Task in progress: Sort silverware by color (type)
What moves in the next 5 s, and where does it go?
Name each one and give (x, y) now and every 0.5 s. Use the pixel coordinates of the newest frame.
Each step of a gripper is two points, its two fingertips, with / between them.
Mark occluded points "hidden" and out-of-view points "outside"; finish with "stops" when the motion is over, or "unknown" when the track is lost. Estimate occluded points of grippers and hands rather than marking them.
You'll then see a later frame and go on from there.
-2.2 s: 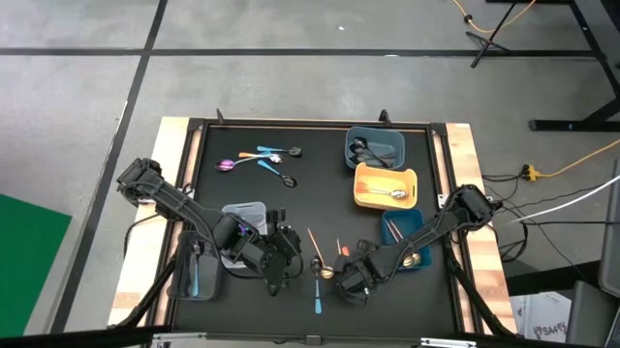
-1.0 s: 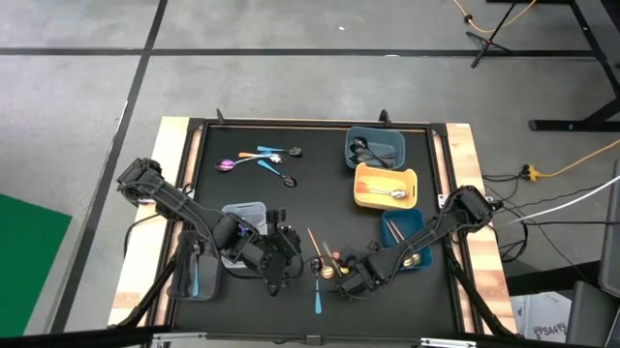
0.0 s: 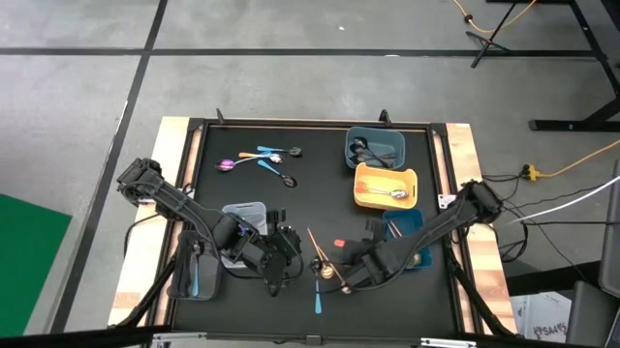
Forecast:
orange-handled silver spoon: (357, 249) (379, 209) (387, 192) (385, 191) stops
robot's left gripper: (301, 243)/(301, 252) (301, 243)/(301, 252) (301, 242)/(302, 251) (302, 240)/(303, 248) (302, 239)/(303, 248) (302, 239)/(303, 248) (303, 237)/(303, 245) (292, 194)/(294, 201) (271, 149)/(273, 155) (246, 155)/(248, 160) (237, 154)/(241, 159)
robot's right gripper: (363, 248)/(363, 248) (384, 218)/(384, 218) (391, 189)/(391, 189) (386, 183)/(386, 183) (384, 186)/(384, 186) stops

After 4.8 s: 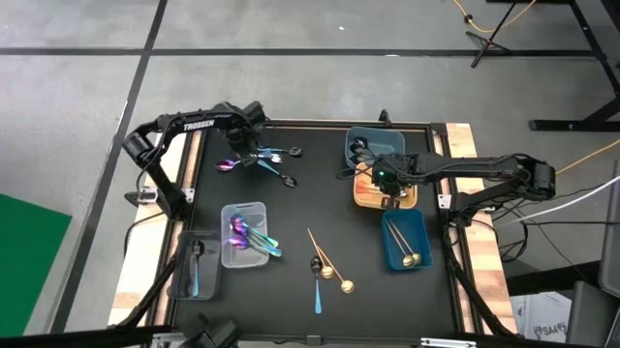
iridescent purple spoon: (243, 160) (243, 160) (244, 159) (244, 159) (245, 159) (247, 160) (251, 168) (258, 189) (264, 211) (257, 231) (252, 242)
orange-handled silver spoon: (261, 157) (261, 157) (261, 157) (261, 157) (261, 157) (262, 156) (264, 156) (269, 157) (275, 159) stops
robot's left gripper: (240, 152)/(243, 157) (238, 157)/(241, 162) (241, 156)/(244, 160) (241, 159)/(244, 164) (241, 162)/(244, 166) (242, 164)/(242, 165) (248, 168)/(249, 169) (259, 175)/(259, 175) (261, 210)/(261, 211) (249, 232)/(248, 233) (247, 230)/(247, 231)

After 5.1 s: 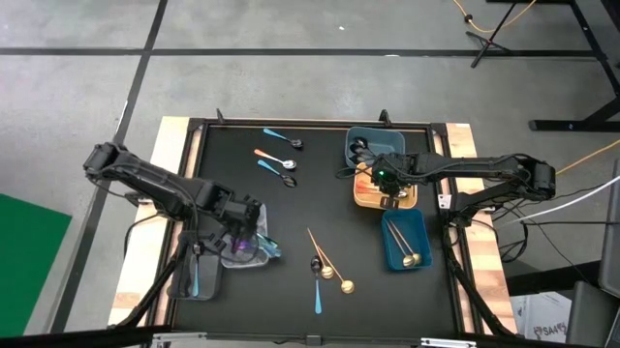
robot's left gripper: (247, 233)/(246, 233) (248, 234)/(247, 235) (250, 229)/(247, 233) (249, 230)/(248, 232) (261, 230)/(260, 232) (292, 233)/(291, 235) (296, 227)/(295, 230) stops
robot's right gripper: (382, 187)/(383, 182) (381, 187)/(382, 182) (379, 186)/(380, 181) (379, 186)/(380, 181) (374, 180)/(375, 175) (359, 200)/(360, 196) (352, 243)/(353, 238) (342, 273)/(342, 267) (341, 272)/(342, 267) (337, 275)/(338, 270) (336, 275)/(337, 270)

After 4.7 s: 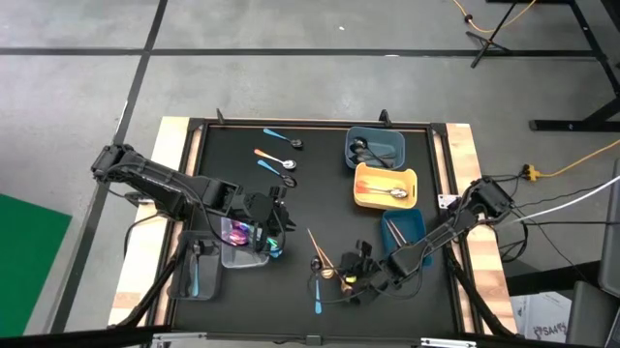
long gold spoon: (335, 270) (335, 270) (336, 265) (337, 261) (337, 260) (338, 259) (338, 258) (348, 248) (373, 237) (399, 230) (403, 235)
robot's right gripper: (336, 274)/(338, 269) (336, 276)/(337, 271) (337, 270)/(338, 265) (344, 264)/(345, 260) (344, 261)/(344, 261) (345, 260)/(345, 260) (344, 259)/(344, 259) (353, 251)/(353, 251) (382, 230)/(382, 230) (407, 235)/(407, 235) (413, 241)/(413, 241)

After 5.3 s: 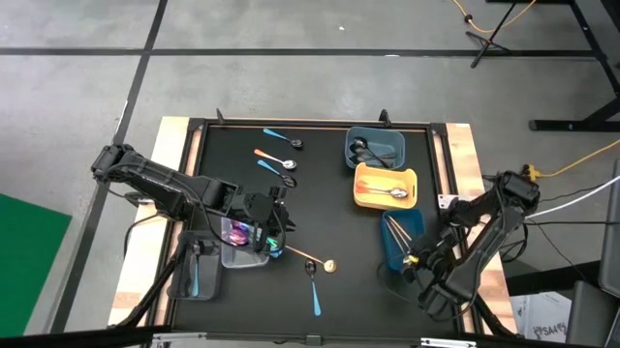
robot's left gripper: (295, 228)/(294, 231) (295, 228)/(294, 231) (295, 228)/(294, 230) (295, 228)/(294, 230) (295, 228)/(295, 231) (301, 228)/(301, 231) (304, 253)/(305, 254) (291, 293)/(293, 293) (296, 304)/(298, 304) (304, 290)/(306, 290) (310, 293)/(312, 293)
robot's right gripper: (414, 243)/(414, 243) (407, 244)/(407, 244) (409, 245)/(409, 245) (409, 245)/(409, 245) (408, 246)/(410, 245) (407, 247)/(412, 243) (406, 248)/(412, 243) (404, 251)/(409, 247) stops

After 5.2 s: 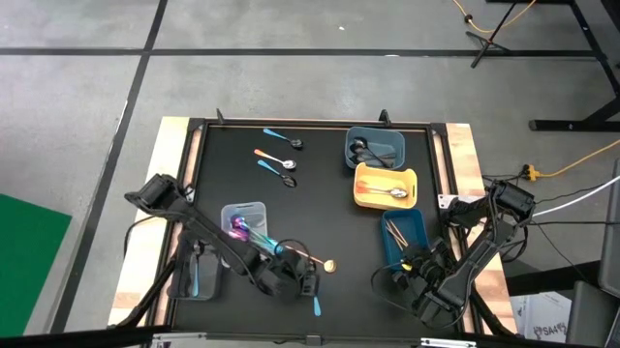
robot's left gripper: (309, 291)/(312, 292) (322, 289)/(325, 290) (313, 284)/(316, 285) (314, 281)/(316, 281) (311, 279)/(314, 280) (310, 281)/(313, 282) (307, 279)/(309, 280) (308, 279)/(310, 279) (308, 278)/(310, 279) (309, 281)/(311, 282) (307, 284)/(310, 285)

